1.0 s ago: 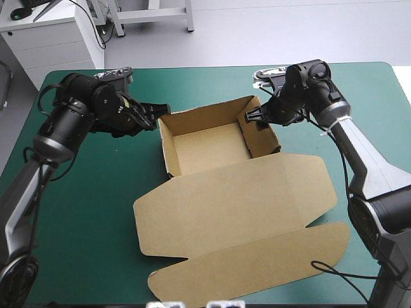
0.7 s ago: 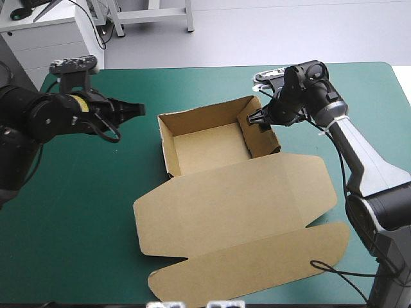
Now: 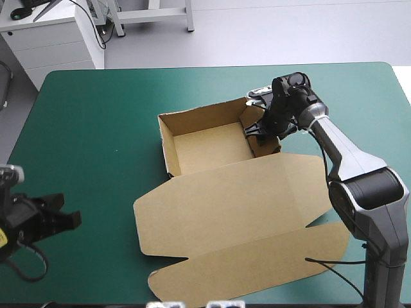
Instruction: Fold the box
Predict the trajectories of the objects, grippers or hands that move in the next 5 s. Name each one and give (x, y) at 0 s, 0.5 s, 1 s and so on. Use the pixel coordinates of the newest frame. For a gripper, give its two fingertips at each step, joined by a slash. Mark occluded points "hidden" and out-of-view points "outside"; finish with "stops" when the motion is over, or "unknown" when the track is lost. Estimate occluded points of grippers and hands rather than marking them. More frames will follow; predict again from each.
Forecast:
open brown cardboard box: (232, 196) (235, 193) (312, 126) (323, 138) (333, 150) (337, 154) stops
left gripper: (63, 198)/(80, 218) (68, 252)/(85, 285) (76, 244)/(92, 278) (76, 241)/(92, 276) (77, 238)/(93, 273) (77, 239)/(93, 274) (77, 240)/(93, 279) (78, 240)/(92, 286) (79, 240)/(91, 293) (80, 240)/(92, 295) (82, 239)/(94, 293)
right gripper: (245, 133)/(260, 142) (248, 132)/(269, 139) (346, 75)/(365, 87) (362, 80)/(374, 94) (378, 85)/(382, 101) (343, 74)/(357, 85) (321, 112)/(341, 108) (327, 189)/(341, 162) (332, 265)/(341, 216) (334, 294)/(341, 236) (333, 294)/(340, 237)

